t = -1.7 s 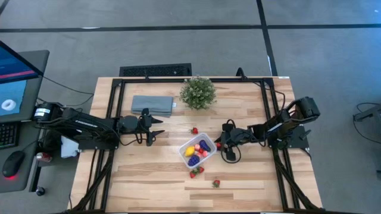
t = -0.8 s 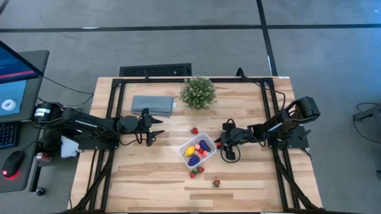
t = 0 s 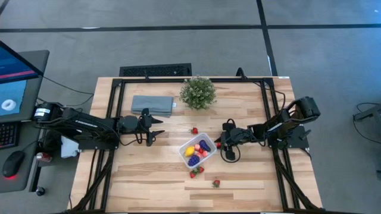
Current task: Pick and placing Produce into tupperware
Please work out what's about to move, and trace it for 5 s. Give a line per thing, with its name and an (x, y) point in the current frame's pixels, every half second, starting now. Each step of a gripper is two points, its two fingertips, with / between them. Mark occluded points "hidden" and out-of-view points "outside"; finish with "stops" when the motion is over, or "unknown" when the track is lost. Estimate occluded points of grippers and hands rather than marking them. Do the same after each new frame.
red strawberry: (219, 144) (219, 144) (220, 144) (222, 143) (225, 142) (225, 141) hidden (233, 138) stops
robot's right gripper: (217, 148)/(216, 142) (217, 148)/(216, 142) (217, 148)/(216, 142) (219, 147)/(219, 141) (220, 145)/(220, 139) (219, 141)/(219, 135) (214, 138)/(213, 132) (229, 136)/(229, 130) (232, 140)/(233, 131) stops

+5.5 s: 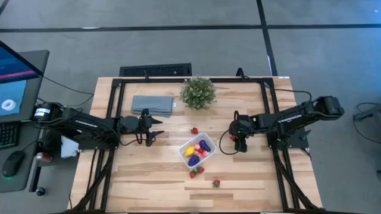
red strawberry: (233, 137) (233, 137) (233, 137) (228, 137) (223, 137) (218, 136) (208, 142) (199, 147) stops
robot's right gripper: (233, 141)/(233, 134) (233, 141)/(233, 134) (233, 141)/(234, 135) (232, 140)/(233, 134) (227, 137)/(227, 131) (218, 140)/(217, 133) (209, 146)/(207, 138) (201, 151)/(199, 144) (199, 152)/(197, 145) stops

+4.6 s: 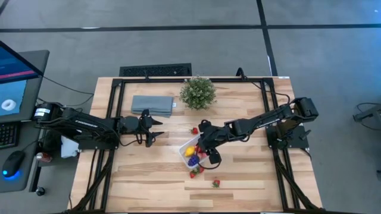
robot's right gripper: (199, 153)/(196, 145) (200, 155)/(196, 146) (213, 165)/(209, 155) (220, 180)/(216, 169) (220, 185)/(217, 175) (220, 186)/(217, 176) (218, 188)/(215, 177) (216, 189)/(213, 179) stops

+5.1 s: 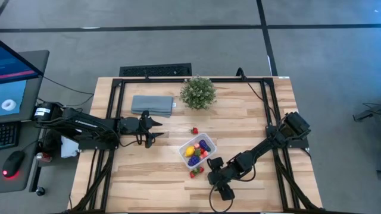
robot's right gripper: (215, 190)/(212, 180) (216, 187)/(214, 178) (217, 186)/(215, 178) (217, 185)/(215, 179) (217, 187)/(215, 178) (217, 186)/(215, 179) (217, 186)/(215, 179) (217, 186)/(215, 179) (220, 185)/(218, 178) (218, 181)/(215, 173) (211, 163)/(208, 155)

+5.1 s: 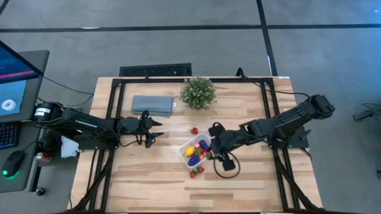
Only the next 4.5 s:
red strawberry: (209, 155) (204, 149) (199, 143) stops
robot's left gripper: (163, 125)/(164, 133) (163, 125)/(164, 133) (163, 125)/(164, 133) (165, 123)/(166, 131) (168, 118)/(169, 127) (186, 120)/(184, 128) (192, 124)/(189, 132) (197, 129)/(193, 136) stops
robot's right gripper: (209, 159)/(206, 151) (200, 146)/(198, 139) (199, 146)/(197, 140) (205, 148)/(203, 141) (220, 146)/(218, 138) (231, 153)/(230, 146) (237, 161)/(238, 153) stops

